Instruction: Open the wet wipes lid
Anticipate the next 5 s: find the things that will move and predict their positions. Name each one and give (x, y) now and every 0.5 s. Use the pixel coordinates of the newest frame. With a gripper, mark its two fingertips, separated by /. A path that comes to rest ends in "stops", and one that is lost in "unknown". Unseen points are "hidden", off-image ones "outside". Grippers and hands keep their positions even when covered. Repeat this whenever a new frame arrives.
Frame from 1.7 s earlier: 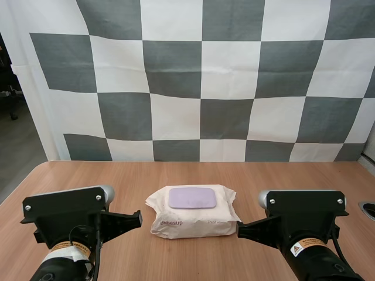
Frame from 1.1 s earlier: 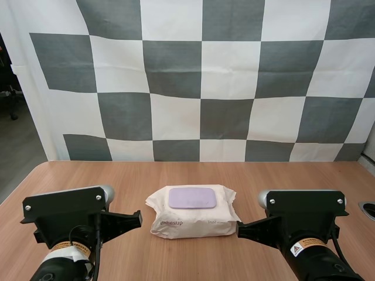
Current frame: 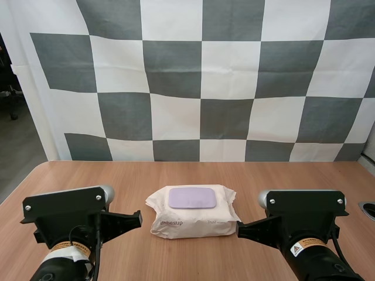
robot's left gripper: (107, 199)/(107, 199) (107, 199)/(107, 199) (107, 199)/(107, 199) (107, 199)/(107, 199) (107, 199)/(107, 199) (107, 199)/(107, 199) (107, 199)/(107, 199) (101, 178)/(101, 178) (90, 161)/(90, 161) (70, 139)/(70, 139) (119, 162)/(119, 162)
robot's right gripper: (271, 207)/(271, 207) (271, 207)/(271, 207) (271, 207)/(271, 207) (271, 207)/(271, 207) (271, 207)/(271, 207) (271, 207)/(271, 207) (271, 207)/(271, 207) (272, 207)/(272, 207) (281, 167)/(281, 167) (286, 142)/(286, 142) (275, 151)/(275, 151)

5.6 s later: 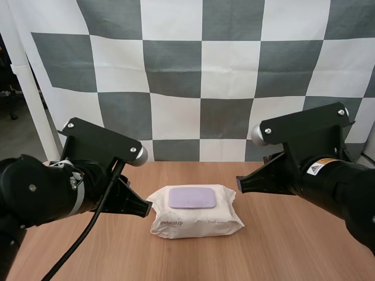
robot's left gripper: (120, 181)/(129, 186) (100, 192)/(128, 211) (103, 188)/(128, 210) (123, 199)/(141, 225) (139, 207)/(156, 233) (147, 213)/(162, 237) (157, 220)/(173, 241) (161, 213)/(176, 229) (168, 219)/(169, 221) (169, 221)/(170, 222) (170, 223)/(171, 224)
robot's right gripper: (269, 161)/(269, 161) (259, 176)/(263, 175) (239, 191)/(267, 177) (243, 195)/(269, 178) (243, 195)/(269, 177) (243, 195)/(269, 177) (243, 195)/(269, 177) (240, 200)/(267, 183) (234, 204)/(260, 187) (214, 212)/(235, 190) (214, 222)/(222, 190)

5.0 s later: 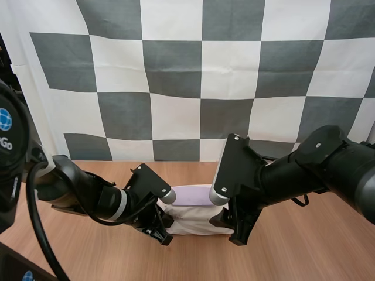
robot's left gripper: (170, 223)/(171, 224) (170, 223)/(171, 224) (171, 223)/(171, 224) (175, 221)/(176, 222) (176, 221)/(177, 222) (177, 227)/(178, 228) stops
robot's right gripper: (214, 222)/(222, 190) (205, 223)/(208, 190) (204, 219)/(204, 187) (202, 214)/(203, 191) (201, 213)/(201, 191) (200, 212)/(199, 190) (201, 206)/(201, 197) (201, 204)/(200, 197) (197, 193)/(197, 189) (199, 193)/(199, 188) (198, 189)/(198, 185)

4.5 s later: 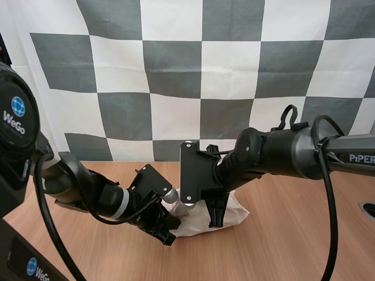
robot's right gripper: (199, 193)/(199, 188) (198, 189)/(198, 185) (194, 183)/(195, 178) (197, 185)/(197, 180) (197, 202)/(199, 177) (198, 198)/(200, 179) (197, 180)/(197, 178) (195, 176)/(196, 174) (191, 179)/(191, 175) (194, 186)/(194, 186) (193, 176)/(193, 176)

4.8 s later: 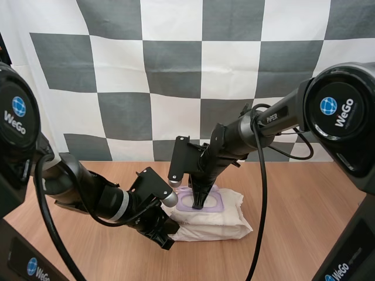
robot's left gripper: (176, 229)/(176, 229) (176, 232)/(177, 232) (169, 224)/(182, 246) (171, 197)/(182, 224) (178, 147)/(194, 181) (182, 124)/(211, 169) (139, 112)/(162, 130) (111, 133)/(111, 133) (100, 162)/(100, 162) (105, 185)/(105, 185) (102, 200)/(102, 200)
robot's right gripper: (194, 185)/(194, 185) (197, 152)/(197, 152) (221, 136)/(221, 136) (250, 125)/(250, 125) (266, 98)/(266, 98) (284, 85)/(284, 85) (295, 103)/(295, 103) (286, 133)/(286, 133) (272, 163)/(272, 163) (264, 193)/(264, 193) (263, 202)/(263, 202)

